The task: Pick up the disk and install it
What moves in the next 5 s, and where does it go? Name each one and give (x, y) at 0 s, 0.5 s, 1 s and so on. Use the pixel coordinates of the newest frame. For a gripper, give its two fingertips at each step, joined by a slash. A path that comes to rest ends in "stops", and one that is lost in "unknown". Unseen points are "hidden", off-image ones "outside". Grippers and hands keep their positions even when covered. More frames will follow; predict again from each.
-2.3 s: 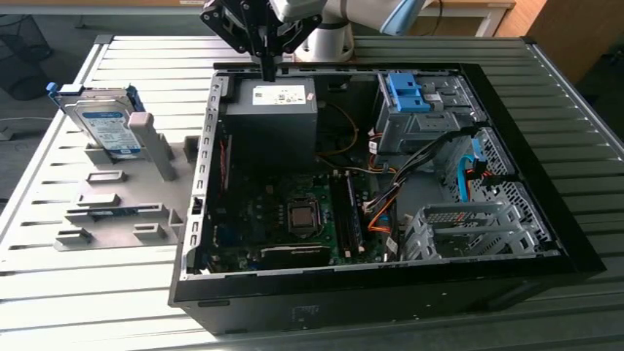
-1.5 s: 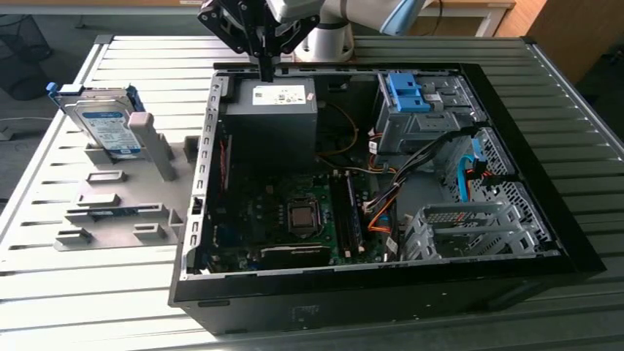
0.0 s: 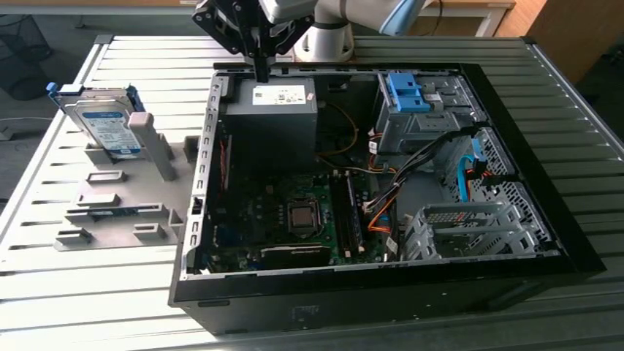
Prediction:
gripper: (266, 81)/(266, 81) (264, 81)/(264, 81) (262, 81)/(262, 81) (260, 81)/(260, 81) (259, 81)/(258, 81) (258, 82)/(257, 82) (257, 82)/(256, 82) (255, 82)/(254, 82) stops

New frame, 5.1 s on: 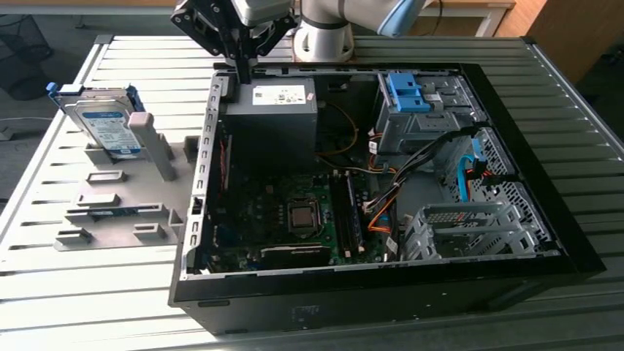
gripper: (250, 82)/(249, 82) (248, 82)/(247, 82) (246, 82)/(246, 82) (244, 82)/(244, 82) (242, 82)/(242, 82) (241, 83)/(240, 83) (239, 83)/(238, 83) (237, 83)/(236, 83) (235, 83)/(234, 83) stops

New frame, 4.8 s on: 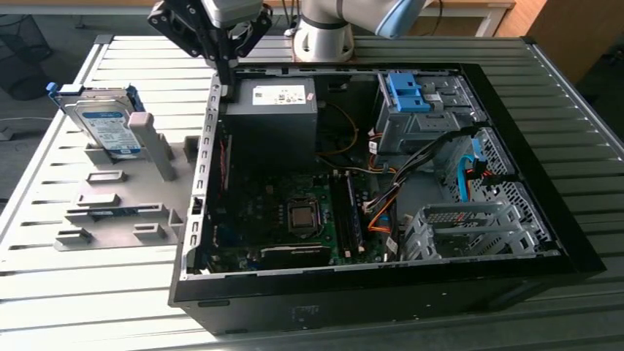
gripper: (232, 83)/(231, 83) (230, 83)/(230, 83) (228, 83)/(228, 83) (226, 84)/(226, 84) (224, 84)/(224, 84) (222, 84)/(222, 84) (220, 84)/(220, 84) (218, 84)/(218, 84) (216, 84)/(216, 84) stops

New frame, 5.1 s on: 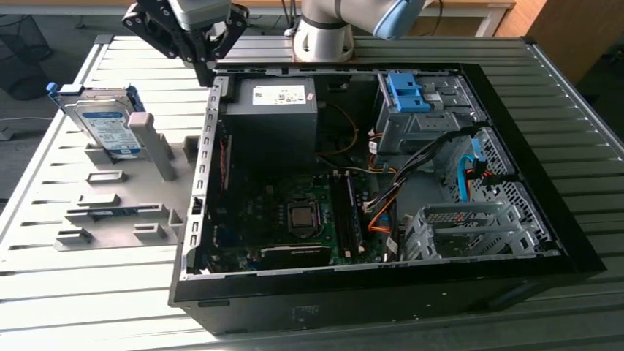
gripper: (212, 85)/(211, 85) (209, 85)/(209, 85) (205, 84)/(204, 84) (199, 82)/(198, 82) (197, 81)/(196, 81) (196, 81)/(196, 81) (194, 81)/(193, 81) (190, 81)/(190, 81) (186, 81)/(186, 81) (182, 81)/(182, 81) (178, 81)/(177, 81)

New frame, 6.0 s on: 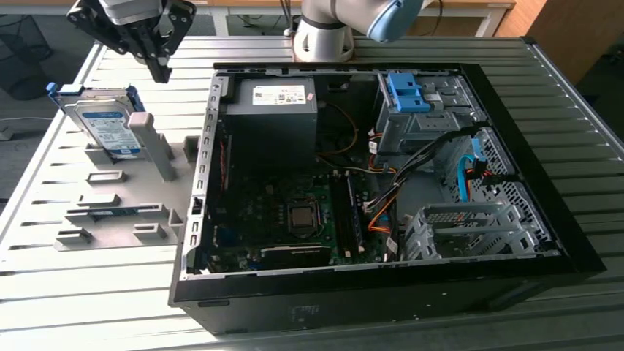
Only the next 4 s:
gripper: (167, 81)/(167, 81) (162, 81)/(162, 81) (156, 80)/(155, 80) (153, 80)/(153, 80) (153, 80)/(152, 80) (151, 80)/(150, 80) (148, 80)/(148, 80) (146, 80)/(145, 80) (143, 80)/(143, 80)

